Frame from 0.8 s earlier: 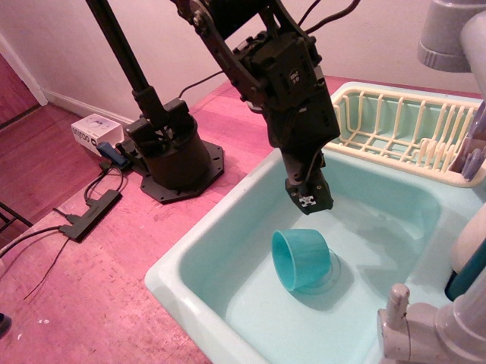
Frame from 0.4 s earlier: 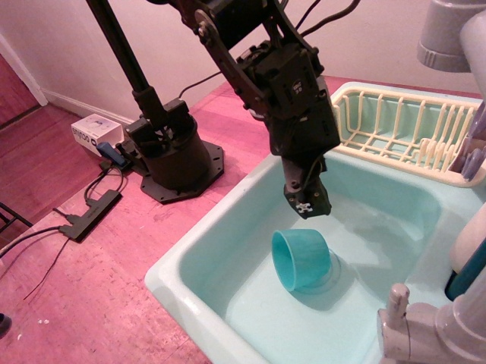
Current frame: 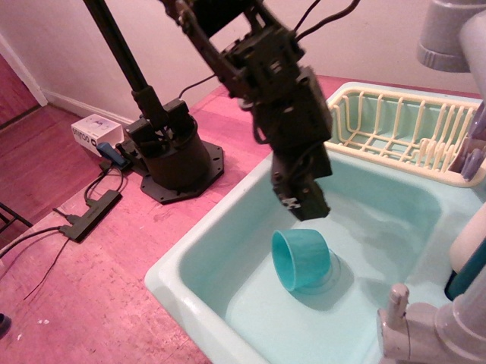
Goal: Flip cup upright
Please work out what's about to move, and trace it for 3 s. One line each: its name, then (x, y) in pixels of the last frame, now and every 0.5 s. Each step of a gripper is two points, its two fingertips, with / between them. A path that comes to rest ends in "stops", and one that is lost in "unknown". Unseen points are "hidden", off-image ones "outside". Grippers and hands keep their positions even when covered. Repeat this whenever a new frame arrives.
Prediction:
black robot gripper: (317, 217)/(323, 174) (305, 208)/(325, 170) (292, 199)/(328, 166) (270, 205)/(313, 173) (241, 221)/(286, 187) (263, 251)/(299, 211) (276, 269)/(306, 225)

